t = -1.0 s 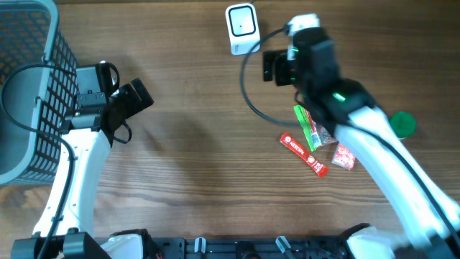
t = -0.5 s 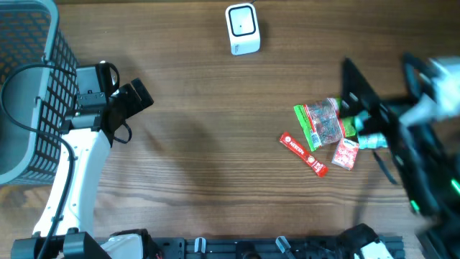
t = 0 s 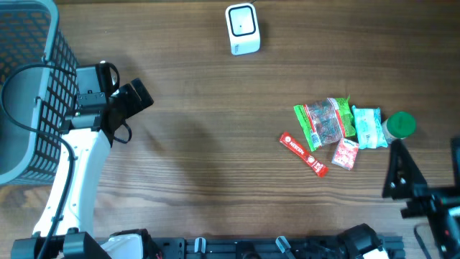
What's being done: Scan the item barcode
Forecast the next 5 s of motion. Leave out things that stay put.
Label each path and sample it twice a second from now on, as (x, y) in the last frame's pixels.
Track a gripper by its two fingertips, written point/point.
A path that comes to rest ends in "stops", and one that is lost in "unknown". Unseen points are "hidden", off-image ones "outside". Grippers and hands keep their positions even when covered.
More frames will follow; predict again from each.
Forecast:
robot's left gripper: (113, 108)/(144, 92) (113, 108)/(144, 92) (113, 108)/(144, 92) (113, 108)/(144, 92) (113, 108)/(144, 92) (113, 108)/(144, 92) (113, 108)/(144, 92) (113, 108)/(144, 92) (96, 97)/(131, 80) (73, 110)/(114, 94) (81, 173)/(124, 163)
robot's right gripper: (393, 141)/(451, 139) (401, 144)/(453, 154) (376, 129)/(424, 128) (343, 125)/(383, 127) (326, 134)/(365, 130) stops

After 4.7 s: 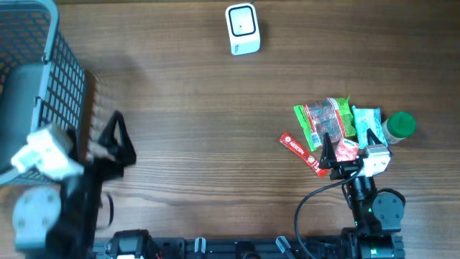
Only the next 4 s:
robot's left gripper: (74, 130)/(118, 117) (86, 189)/(127, 177) (76, 152)/(118, 144) (93, 130)/(130, 126) (113, 142)/(147, 134) (115, 138)/(154, 137) stops

